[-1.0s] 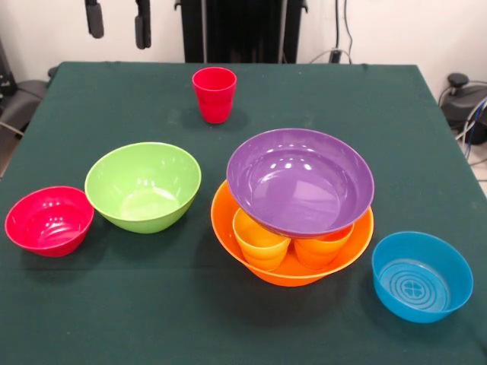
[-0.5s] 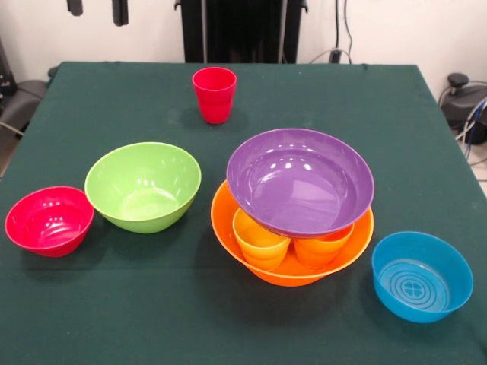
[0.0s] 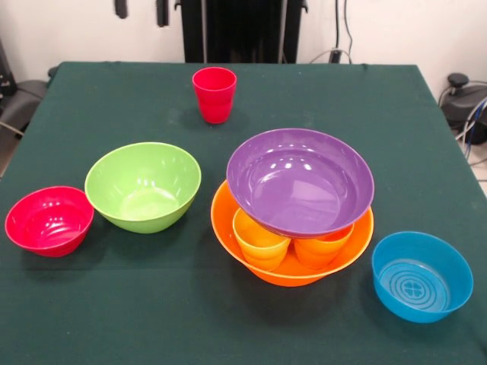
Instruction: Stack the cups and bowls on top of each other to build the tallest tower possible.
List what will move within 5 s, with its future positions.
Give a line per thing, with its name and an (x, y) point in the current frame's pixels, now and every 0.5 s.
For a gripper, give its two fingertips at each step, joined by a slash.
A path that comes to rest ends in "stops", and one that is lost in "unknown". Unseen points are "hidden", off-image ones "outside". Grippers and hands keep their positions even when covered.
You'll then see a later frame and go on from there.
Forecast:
robot gripper: (123, 17)/(163, 26) (147, 25)/(185, 32) (160, 38)/(197, 44) (176, 53)/(212, 57) (200, 64)/(237, 67) (214, 74)/(252, 77) (208, 81)/(244, 85) (204, 83)/(239, 88) (217, 78)/(250, 83) (226, 71)/(257, 76) (218, 81)/(248, 86)

